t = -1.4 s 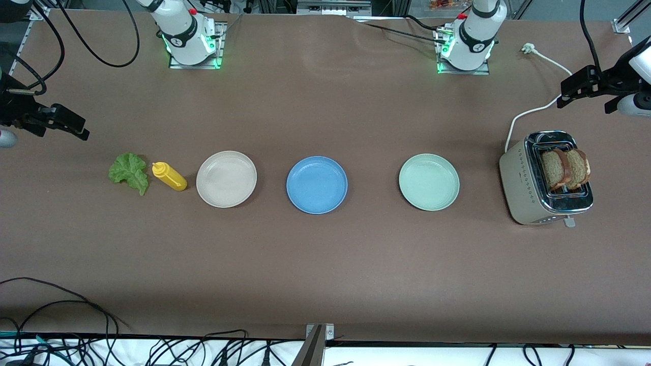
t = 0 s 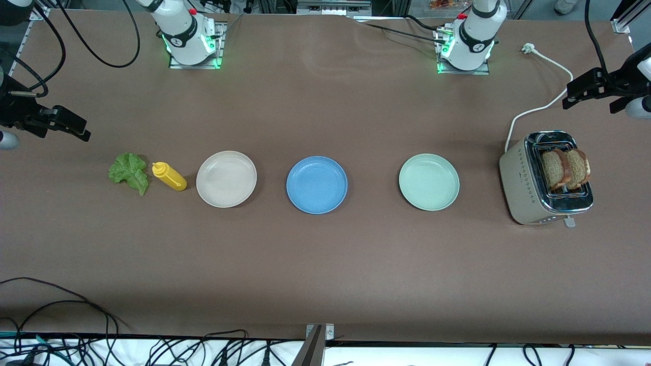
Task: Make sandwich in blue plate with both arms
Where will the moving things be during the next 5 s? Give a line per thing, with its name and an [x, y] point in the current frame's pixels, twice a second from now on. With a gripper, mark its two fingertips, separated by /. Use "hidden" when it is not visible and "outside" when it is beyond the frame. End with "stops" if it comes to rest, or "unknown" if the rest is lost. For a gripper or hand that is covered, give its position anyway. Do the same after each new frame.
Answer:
robot's left gripper: [565, 104]/[609, 109] [565, 105]/[609, 109] [568, 106]/[611, 109] [568, 107]/[611, 110] [568, 109]/[610, 111] [567, 110]/[609, 113] [563, 134]/[602, 134] [552, 162]/[584, 159] [548, 169]/[573, 166] [548, 169]/[571, 166] [550, 169]/[565, 167]

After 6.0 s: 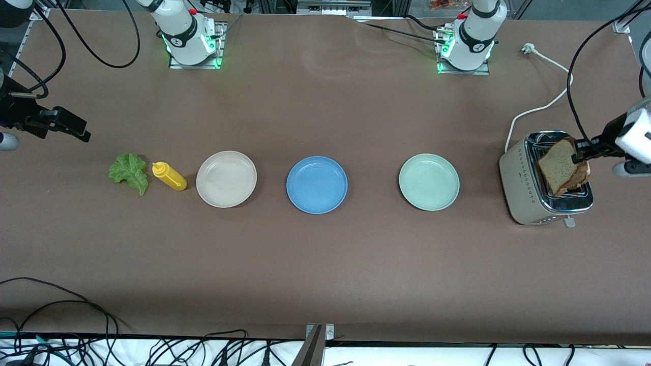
slice of brown bread: [558, 166] [539, 162] [473, 156] [406, 158] [354, 162] [334, 166] [322, 170] [316, 173] [314, 174] [311, 175] [309, 177]
robot's left gripper: [574, 160]/[578, 160] [557, 150]/[561, 150] [483, 138]/[486, 139] [413, 138]/[416, 139] [362, 149]/[365, 150] [338, 158]/[340, 159] [328, 161]/[330, 161] [320, 163]/[322, 164] [320, 165]/[322, 166] [319, 174]/[321, 175] [315, 173]/[317, 174]

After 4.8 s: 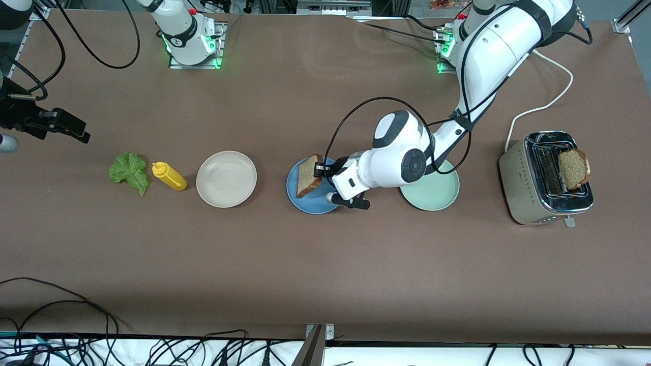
slice of brown bread: [309, 176] [310, 182] [314, 186] [318, 186] stops
robot's left gripper: [315, 173]/[317, 173] [315, 180]/[317, 180] [314, 183]/[326, 186] [315, 178]/[338, 184] [337, 165]/[363, 171] [388, 157]/[421, 164] [443, 155]/[481, 158] [503, 140]/[544, 140] [533, 129]/[577, 130] [541, 113]/[583, 116] [544, 113]/[586, 117]
robot's right gripper: [46, 136]/[86, 139] [46, 136]/[86, 139] [46, 136]/[86, 139] [46, 136]/[86, 139] [61, 132]/[101, 135] [64, 132]/[104, 133] [69, 152]/[104, 147] [78, 172]/[108, 162] [106, 183]/[130, 171] [120, 177]/[134, 170] [127, 175]/[129, 174]

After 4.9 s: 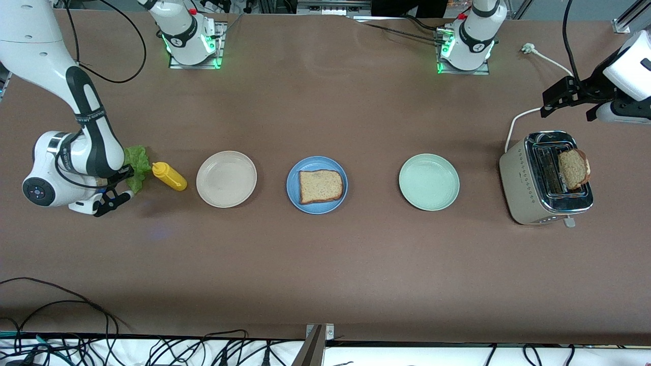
green lettuce leaf: [132, 167] [119, 162] [112, 152] [162, 152] [235, 157] [291, 167] [309, 176] [312, 182] [315, 188] stops
robot's right gripper: [127, 175]/[129, 174] [116, 170]/[117, 169] [109, 162]/[110, 161] [154, 158]/[156, 158] [231, 162]/[232, 162] [283, 173]/[284, 173] [302, 182]/[304, 182] [294, 182]/[314, 181] [262, 188]/[291, 188] [223, 182]/[255, 178] [203, 174]/[235, 172]

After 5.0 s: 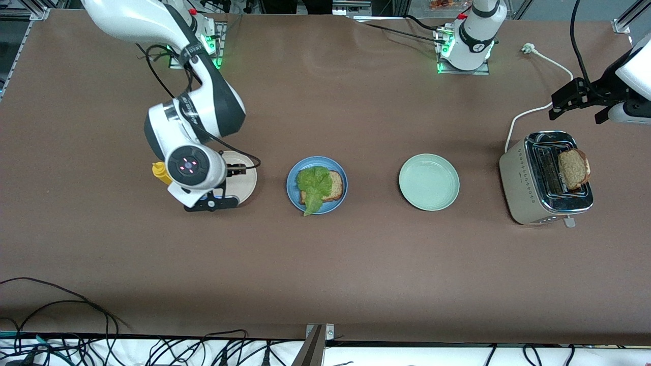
yellow mustard bottle: [170, 177] [170, 177] [170, 177] [170, 177] [170, 177] [171, 177] [172, 176] [173, 175] [174, 176] [166, 183] [179, 187]
robot's right gripper: [201, 174]/[233, 171] [148, 164]/[179, 154] [118, 164]/[141, 146] [131, 175]/[143, 153] [148, 189]/[153, 163] [161, 189]/[163, 162] [174, 185]/[173, 158] [178, 179]/[178, 167] [183, 178]/[182, 171] [172, 184]/[172, 180] [181, 183]/[182, 180]

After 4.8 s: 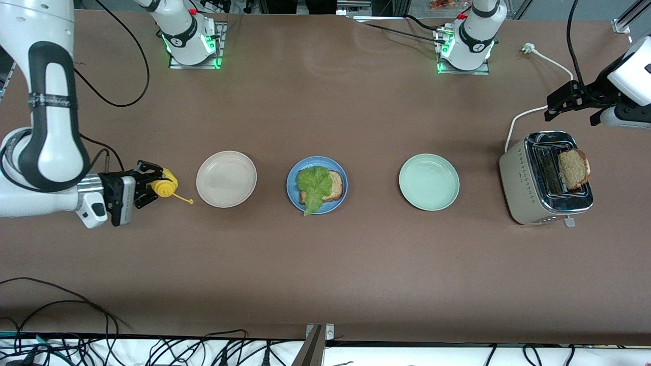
yellow mustard bottle: [165, 184] [194, 190] [226, 188] [240, 180] [251, 172] [254, 167] [250, 170] [235, 184] [220, 198] [210, 206] [190, 204]
robot's left gripper: [547, 117]/[590, 121] [547, 119]/[589, 123] [546, 119]/[589, 123] [548, 121]/[590, 125] [557, 124]/[599, 129] [560, 125]/[602, 130] [564, 126]/[606, 130] [596, 131]/[638, 132] [597, 138]/[637, 138] [584, 151]/[621, 150] [577, 158]/[609, 156]
robot's right gripper: [171, 183]/[172, 180] [194, 186]/[195, 183] [222, 194]/[223, 189] [245, 189]/[246, 185] [262, 177]/[261, 173] [260, 173]/[260, 169] [254, 172]/[255, 167] [235, 184]/[237, 179] [218, 199]/[221, 194] [213, 204]/[215, 200] [195, 202]/[196, 197]

